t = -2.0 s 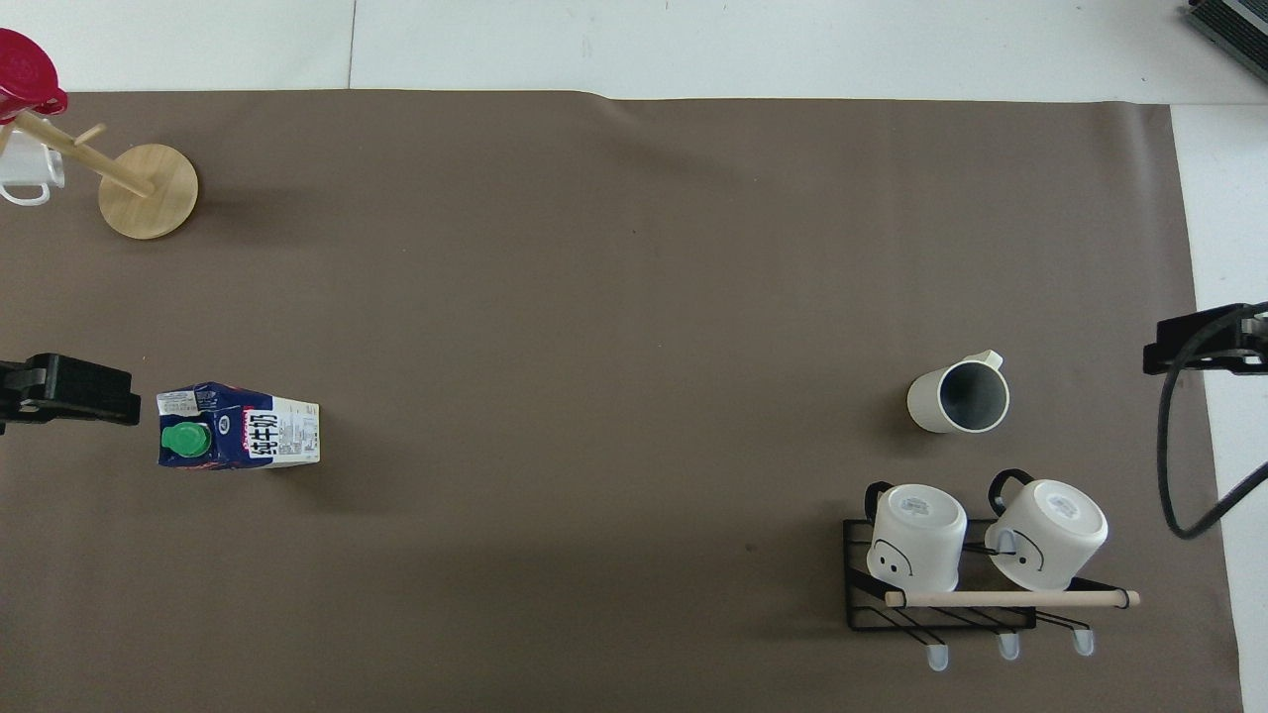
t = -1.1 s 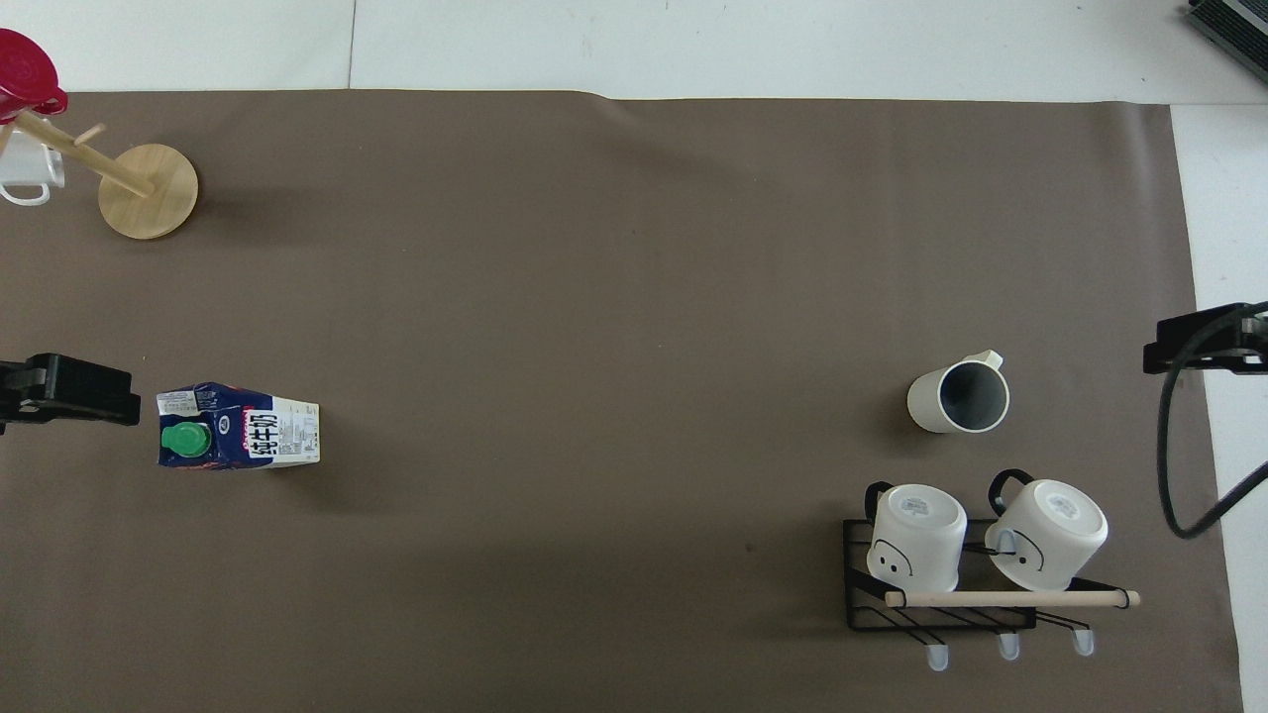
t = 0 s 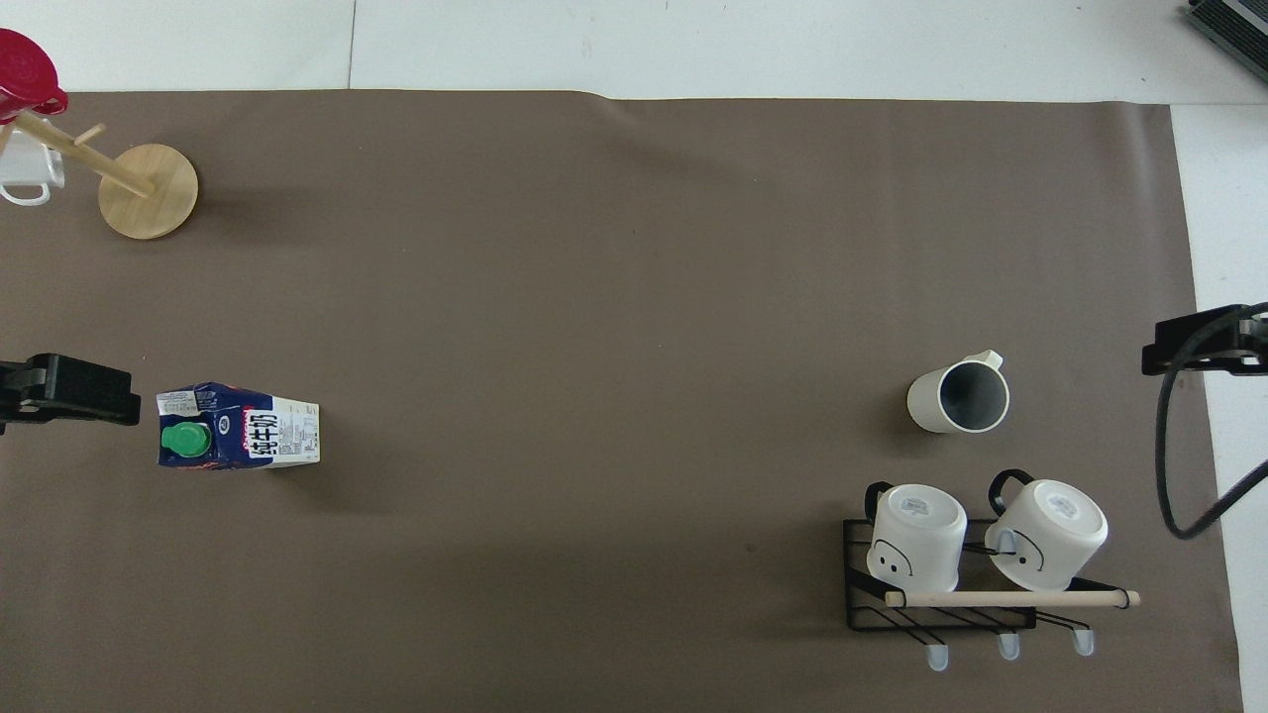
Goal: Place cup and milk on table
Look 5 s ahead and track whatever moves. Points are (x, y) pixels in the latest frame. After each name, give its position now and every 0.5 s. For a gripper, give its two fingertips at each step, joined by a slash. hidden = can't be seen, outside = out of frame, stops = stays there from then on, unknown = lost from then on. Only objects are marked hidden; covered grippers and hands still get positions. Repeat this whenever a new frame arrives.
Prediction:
robot's right gripper: outside/(1155, 360) outside/(1154, 362) (1266, 381)/(1151, 364) (1266, 382)/(1150, 365) (1236, 367)/(1125, 352) (1116, 354)/(1021, 345) (1018, 366)/(939, 361) (983, 380)/(910, 375) (970, 381)/(899, 376) (960, 379)/(901, 375) (920, 377)/(916, 376)

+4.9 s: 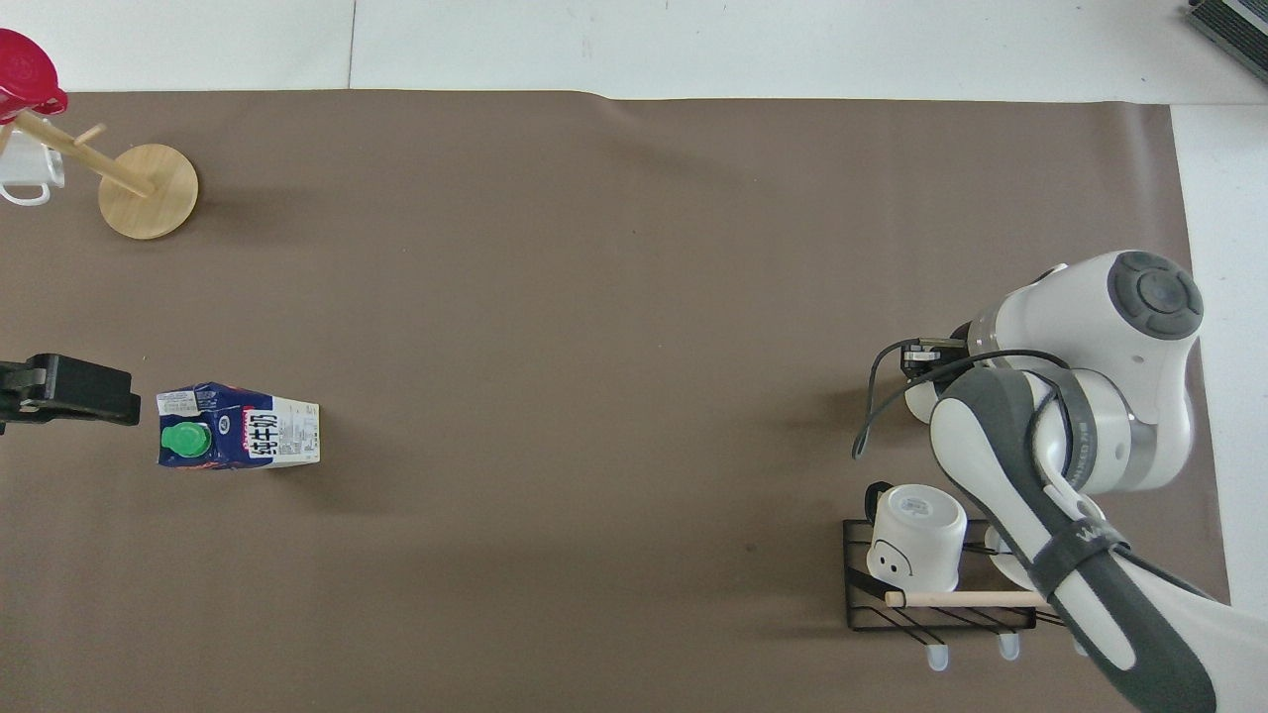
cream cup with dark interior: (955, 392) (939, 370) (858, 362) (767, 392) (724, 422) (697, 440) hidden hidden hidden (674, 452) (674, 452)
robot's left gripper: (121, 409)/outside (118, 408)/outside (113, 409)/outside (119, 409)/outside (161, 405)/(46, 414) (181, 416)/(80, 424) (204, 408)/(107, 415) (228, 413)/(137, 419) (246, 419)/(160, 425) (234, 422)/(186, 422) (224, 397)/(184, 397)
robot's right gripper: (925, 379)/(912, 378) (915, 360)/(912, 359) (825, 348)/(822, 346) (739, 376)/(736, 373) (682, 413)/(679, 410) (661, 428)/(659, 426) (651, 439)/(648, 436) (667, 444)/(644, 427) (713, 430)/(648, 383) (829, 412)/(749, 375) (998, 380)/(911, 353)

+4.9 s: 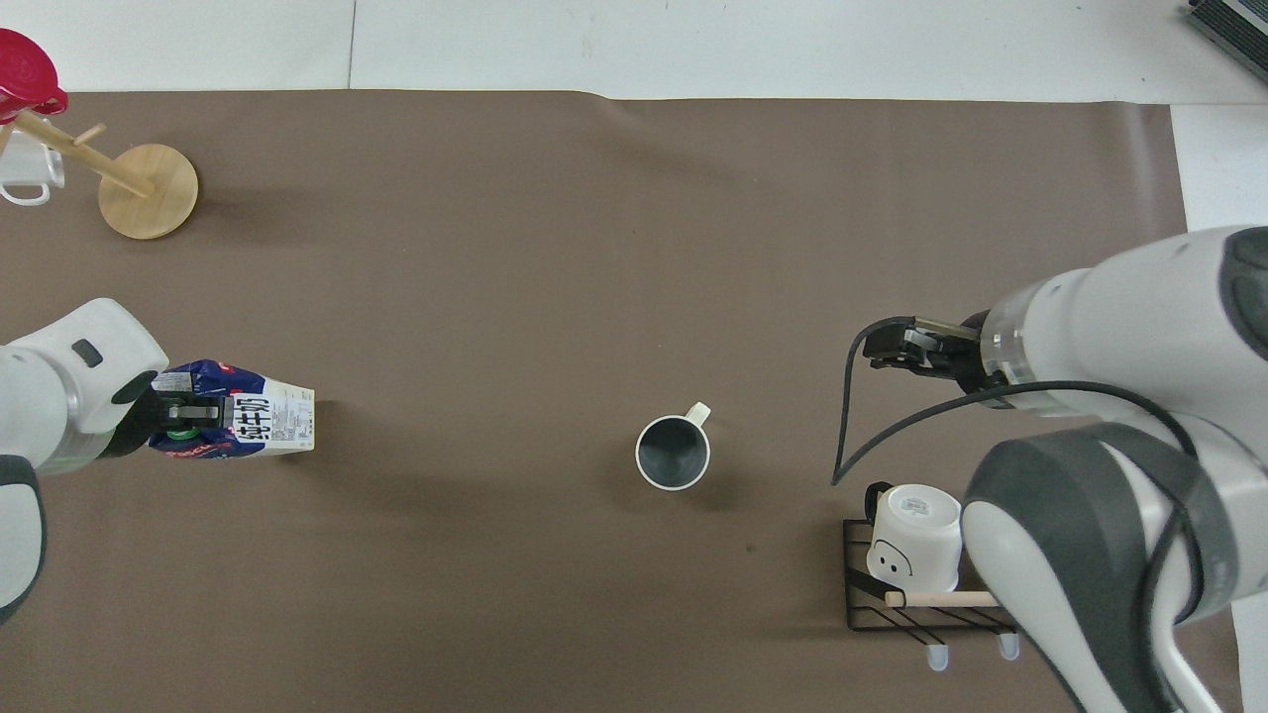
blue milk carton: (234, 412) (334, 405) (453, 427) (524, 444) (555, 442) stops
robot's left gripper: (219, 407)/(180, 406) (328, 397)/(288, 399) (447, 416)/(408, 421) (532, 432)/(495, 437) (550, 427)/(515, 432) (556, 431)/(521, 437) (565, 431)/(515, 440) (573, 422)/(488, 439) (494, 381)/(398, 406) (332, 321)/(223, 331) (225, 321)/(111, 323)
robot's right gripper: (959, 388)/(874, 360) (1090, 367)/(999, 346) (1198, 346)/(1098, 325) outside/(1163, 335) (1263, 349)/(1149, 340) (1266, 359)/(1151, 349) (1265, 367)/(1150, 357) (1265, 368)/(1150, 358) (1265, 368)/(1150, 358) (1262, 369)/(1148, 359) outside/(1170, 357)

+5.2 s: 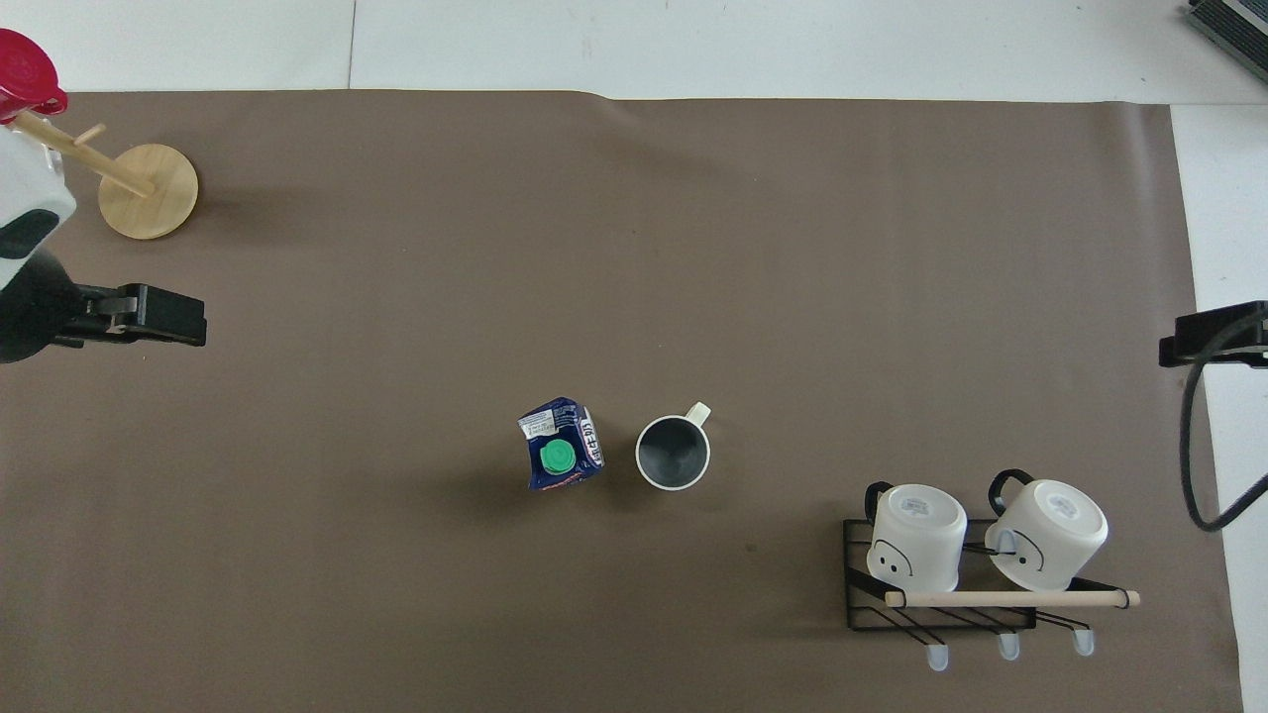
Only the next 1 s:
robot's left gripper: (191, 330)/(75, 332) (154, 342)/(36, 343) (132, 343)/(13, 347)

